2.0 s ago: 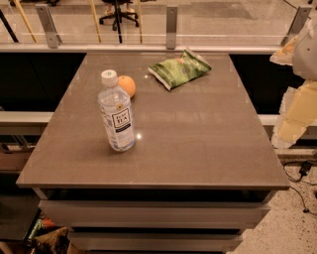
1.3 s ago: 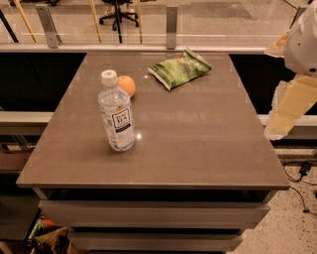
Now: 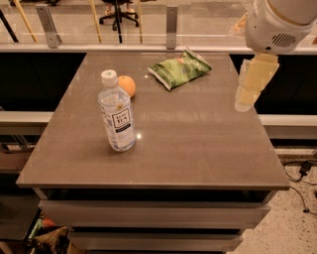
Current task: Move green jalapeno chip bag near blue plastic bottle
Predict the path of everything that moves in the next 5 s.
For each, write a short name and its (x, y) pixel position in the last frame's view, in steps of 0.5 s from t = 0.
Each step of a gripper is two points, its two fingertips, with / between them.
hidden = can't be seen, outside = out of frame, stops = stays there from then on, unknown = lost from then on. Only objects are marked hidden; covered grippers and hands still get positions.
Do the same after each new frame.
robot gripper with yellow fingers: (241, 108)/(231, 33) (233, 98)/(219, 29) (224, 91)/(209, 27) (221, 90)/(206, 26) (213, 87)/(198, 25) (204, 84)/(189, 25) (195, 82)/(180, 24) (192, 83)/(177, 29) (188, 82)/(173, 32) (186, 82)/(171, 35) (182, 85)/(168, 41)

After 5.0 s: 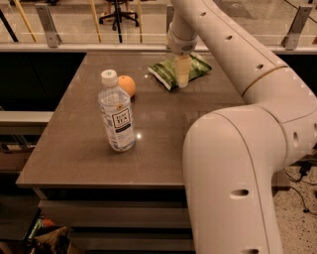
green jalapeno chip bag: (180, 69) (180, 69) (180, 68) (180, 67) (180, 67) (175, 62) (175, 55) (183, 52) (190, 58) (192, 59) (195, 60)
robot gripper with yellow fingers: (182, 85)/(168, 41) (180, 81)/(170, 49) (179, 77)/(172, 57) (177, 74)/(173, 63) (177, 74)/(172, 63) (172, 68)/(168, 57) (172, 60)/(168, 49) (179, 58)/(175, 47) (185, 63)/(182, 52) (187, 64)/(184, 52) (189, 65)/(187, 53)

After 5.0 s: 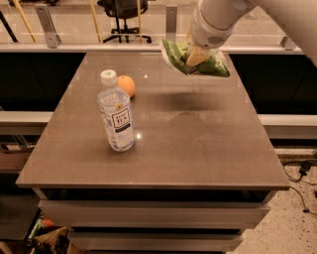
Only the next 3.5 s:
green jalapeno chip bag: (195, 60) (198, 68) (198, 80) (192, 94) (186, 109) (182, 118) (179, 123) (179, 124)
robot gripper with yellow fingers: (189, 65)/(187, 53) (192, 73)/(190, 61) (192, 85)/(190, 72) (186, 99)/(185, 86) (179, 114)/(179, 101) (175, 124)/(175, 110) (171, 128)/(172, 115) (171, 130)/(171, 113)

